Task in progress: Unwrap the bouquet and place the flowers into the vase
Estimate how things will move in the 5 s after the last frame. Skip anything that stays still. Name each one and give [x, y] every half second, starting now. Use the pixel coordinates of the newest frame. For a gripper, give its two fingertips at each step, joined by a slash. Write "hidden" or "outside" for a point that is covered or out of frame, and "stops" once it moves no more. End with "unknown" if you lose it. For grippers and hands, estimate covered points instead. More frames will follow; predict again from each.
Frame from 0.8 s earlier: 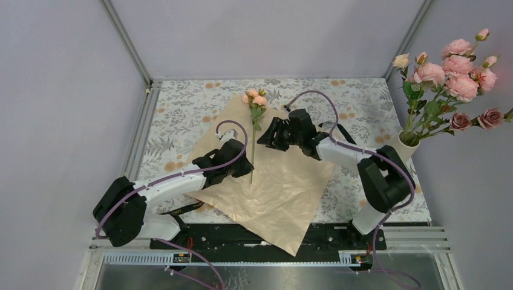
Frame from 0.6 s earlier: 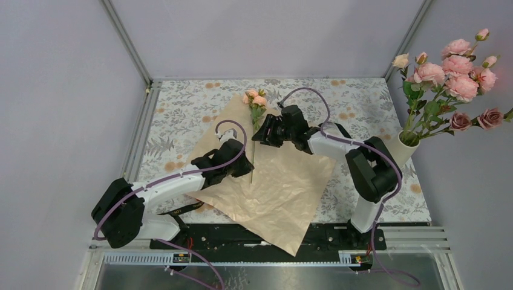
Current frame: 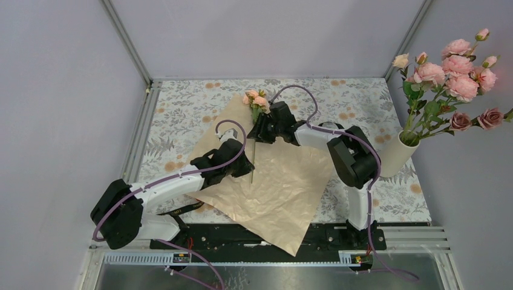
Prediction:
peach flower stem: [255, 125] [255, 125] [251, 125] [254, 122] [259, 114] [257, 120] [254, 125] [252, 123] [257, 126] [259, 129] [296, 109]
robot's left gripper: [253, 167]/[253, 167] [252, 169]/[252, 168] [251, 169]/[252, 169] [241, 169]/[252, 166] [218, 154]/[236, 147] [243, 131]/[255, 125] [256, 117]/[262, 114] [260, 122]/[261, 122] [265, 131]/[266, 131] [269, 135]/[269, 135] [250, 134]/[266, 143]
robot's right gripper: [248, 137]/[255, 139] [251, 136]/[254, 137] [251, 136]/[252, 136] [255, 130]/[255, 130] [269, 120]/[269, 120] [287, 120]/[288, 120] [268, 139]/[269, 139] [266, 151]/[270, 148] [256, 157]/[262, 151] [260, 155]/[260, 155] [291, 131]/[291, 131]

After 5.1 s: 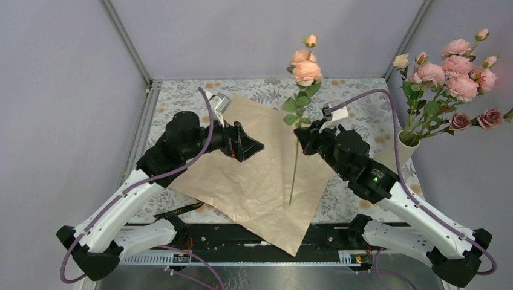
peach flower stem: [301, 107] [394, 58] [452, 44] [470, 52] [467, 64] [463, 75] [449, 85] [440, 96] [436, 104] stops
robot's left gripper: [247, 134]/[264, 145] [195, 137]/[219, 139] [192, 143]/[216, 142] [192, 143]/[215, 142] [190, 143]/[214, 143] [190, 143]/[214, 143] [191, 143]/[214, 143] [191, 143]/[215, 143] [191, 144]/[214, 144] [189, 145]/[212, 144] [174, 141]/[199, 137]
robot's right gripper: [297, 128]/[297, 128] [374, 89]/[374, 89] [438, 66]/[438, 66] [467, 71]/[467, 71] [456, 86]/[456, 86] [442, 102]/[442, 102] [427, 114]/[427, 114] [418, 124]/[418, 124] [408, 126]/[417, 131] [401, 127]/[419, 137] [382, 121]/[400, 129]

